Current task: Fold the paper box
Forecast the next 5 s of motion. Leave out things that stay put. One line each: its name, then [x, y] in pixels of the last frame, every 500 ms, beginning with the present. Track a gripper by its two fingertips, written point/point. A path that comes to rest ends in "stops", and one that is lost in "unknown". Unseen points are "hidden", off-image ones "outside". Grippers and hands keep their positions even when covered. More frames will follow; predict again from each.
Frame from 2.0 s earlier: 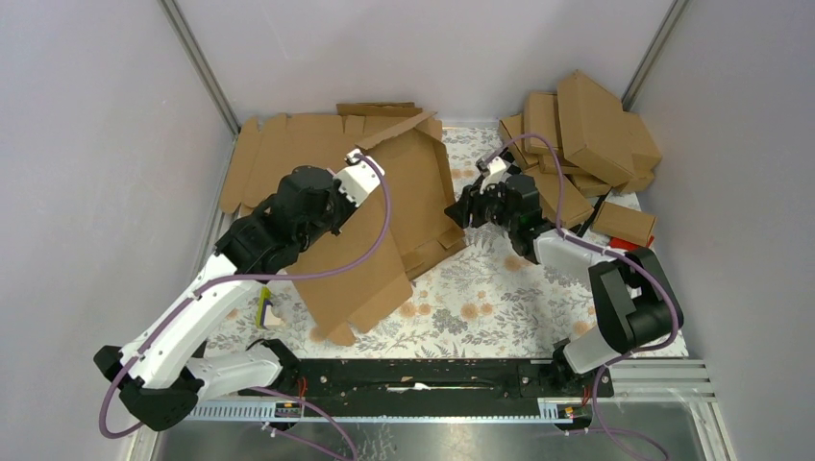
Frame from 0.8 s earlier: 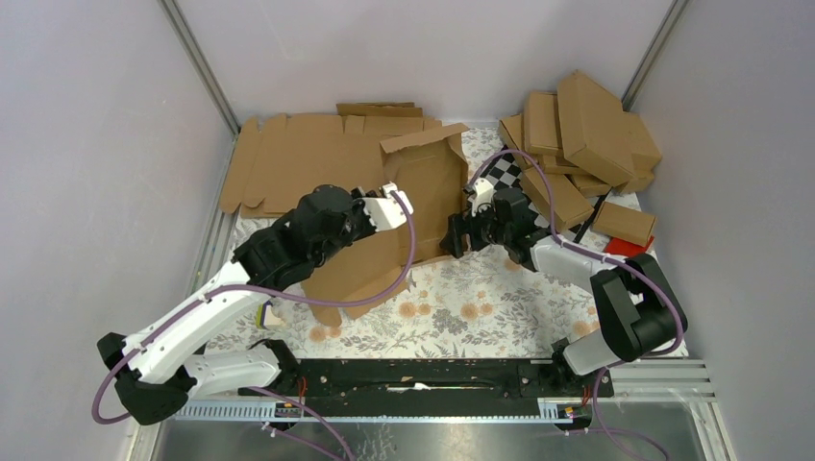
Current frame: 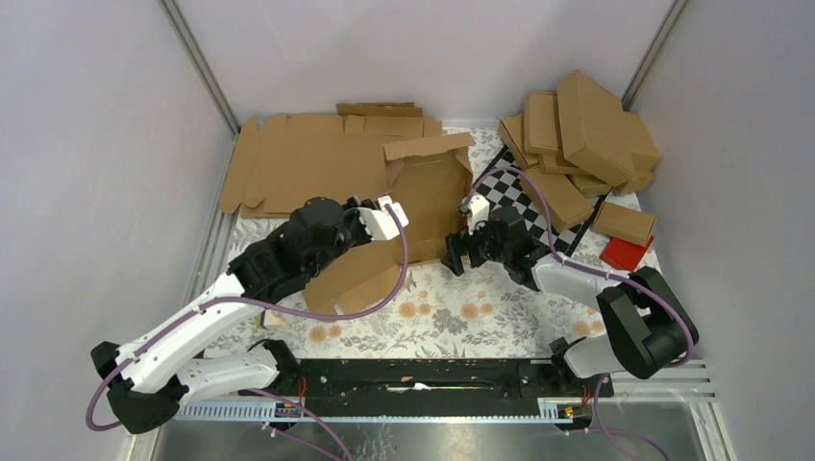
robot's right gripper: [441, 259]/[465, 241] [443, 256]/[467, 239] [442, 241]/[468, 229] [439, 233]/[468, 223] [441, 228]/[471, 221] [441, 231]/[471, 224] [442, 224]/[472, 223] [444, 225]/[475, 221] [448, 235]/[480, 228] [447, 227]/[447, 227] [435, 237]/[435, 237]

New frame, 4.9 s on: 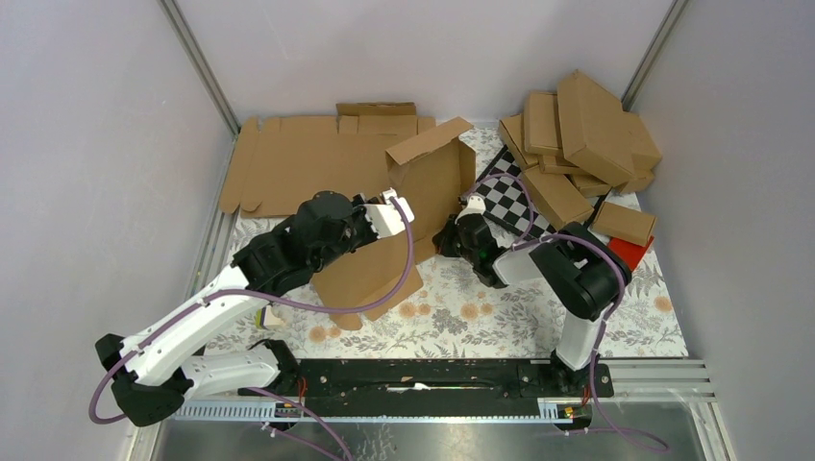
brown cardboard box with lid: [395, 223] [395, 223] [395, 223] [396, 224] [396, 224] [398, 223] [398, 227] [398, 238] [398, 241] [399, 241] [406, 251]
robot's left gripper: [372, 210]/[372, 210] [373, 210]/[373, 210] [372, 212]/[372, 212] [372, 212]/[372, 212] [373, 213]/[373, 213] [374, 205]/[374, 205] [367, 184]/[389, 198] [310, 222]/[348, 218] [322, 274]/[354, 256] [326, 303]/[353, 283] [336, 304]/[357, 287]
robot's right gripper: [435, 237]/[435, 237] [438, 219]/[438, 219] [441, 229]/[441, 229] [454, 205]/[473, 201] [459, 175]/[479, 170] [474, 186]/[474, 186] [469, 221]/[501, 234] [480, 245]/[514, 253] [447, 252]/[475, 245] [430, 230]/[461, 221] [436, 248]/[465, 237]

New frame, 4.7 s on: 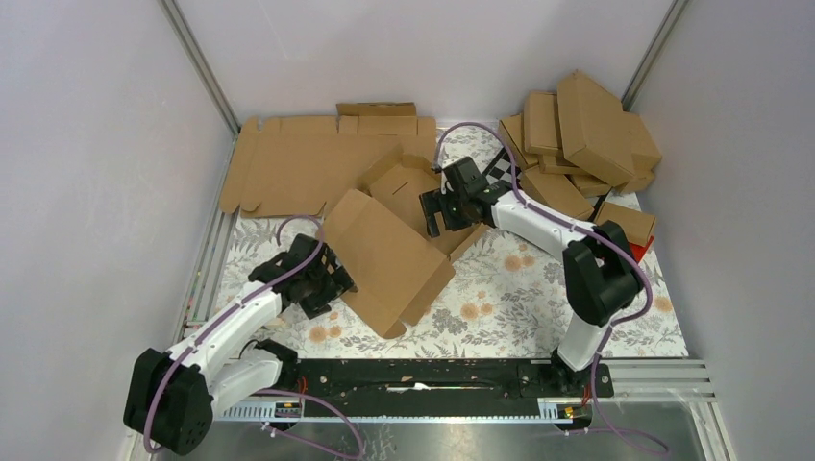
brown cardboard box with lid: [400, 241] [412, 259] [423, 278] [435, 290] [438, 287] [418, 278] [405, 269] [404, 261] [403, 273] [398, 271] [395, 269]
robot's left gripper: [330, 307]/[354, 288] [341, 282]/[358, 266] [337, 265]/[359, 252] [364, 267]/[396, 263] [370, 261]/[371, 261] [364, 208]/[364, 208] [384, 204]/[384, 204] [399, 186]/[399, 186] [392, 199]/[392, 199] stops
robot's right gripper: [429, 232]/[459, 222] [431, 274]/[459, 261] [416, 264]/[448, 251] [490, 252]/[526, 257] [502, 274]/[526, 278] [491, 254]/[527, 259] [484, 254]/[519, 258] [511, 268]/[535, 276] [489, 266]/[507, 274] [471, 266]/[482, 277] [458, 270]/[469, 282]

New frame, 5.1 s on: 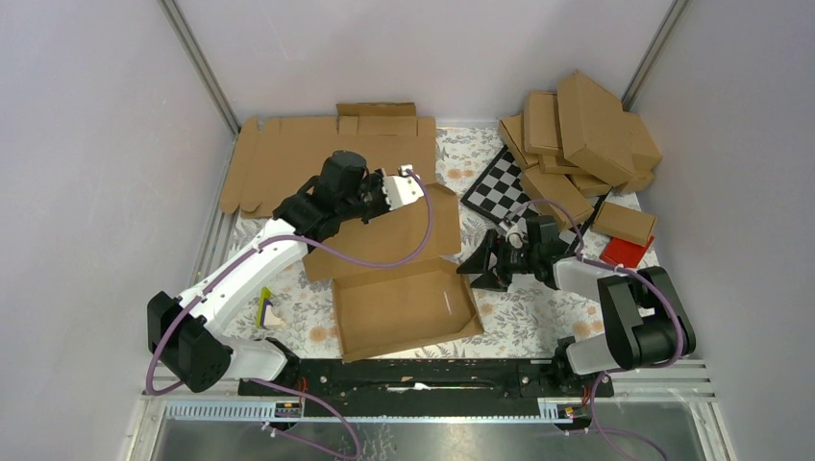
brown cardboard box with lid: [393, 269] [400, 264] [401, 260] [396, 252] [395, 241] [401, 247] [404, 236] [407, 245] stops
robot's left gripper: [390, 195]/[390, 195] [389, 192]/[389, 192] [387, 191]/[387, 191] [386, 191]/[386, 191] [386, 191]/[386, 191] [387, 185]/[387, 185] [370, 146]/[395, 178] [317, 190]/[359, 193] [335, 285]/[356, 273] [350, 279]/[358, 274] [355, 273]/[355, 273]
robot's right gripper: [457, 270]/[470, 283] [473, 253]/[492, 265] [495, 265]/[497, 267] [470, 269]/[472, 270] [464, 266]/[479, 270] [495, 252]/[520, 264] [488, 251]/[512, 260] [478, 248]/[507, 252] [482, 251]/[511, 253] [478, 249]/[505, 249] [491, 255]/[491, 255]

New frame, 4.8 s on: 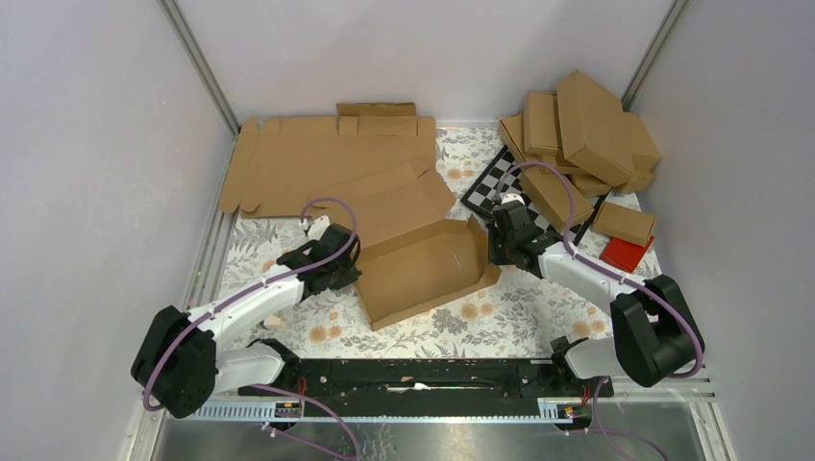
robot's right gripper: [491, 255]/[492, 254] [487, 251]/[487, 251] [484, 260]/[485, 259] [471, 265]/[507, 259] [477, 267]/[511, 272] [469, 278]/[502, 283] [461, 272]/[494, 278] [463, 276]/[494, 284] [443, 283]/[472, 287] [432, 297]/[459, 295] [446, 271]/[477, 267]

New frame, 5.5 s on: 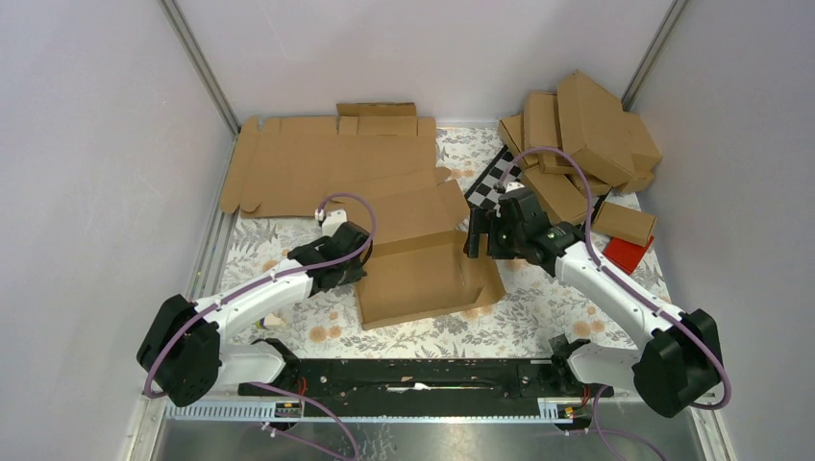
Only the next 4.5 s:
robot's right gripper: [466, 249]/[500, 249] [479, 250]/[515, 248] [483, 253]/[509, 252] [484, 256]/[484, 256] [461, 260]/[461, 260] [454, 263]/[454, 263] [437, 268]/[447, 266] [433, 269]/[447, 267] [434, 280]/[450, 277] [431, 277]/[458, 272]

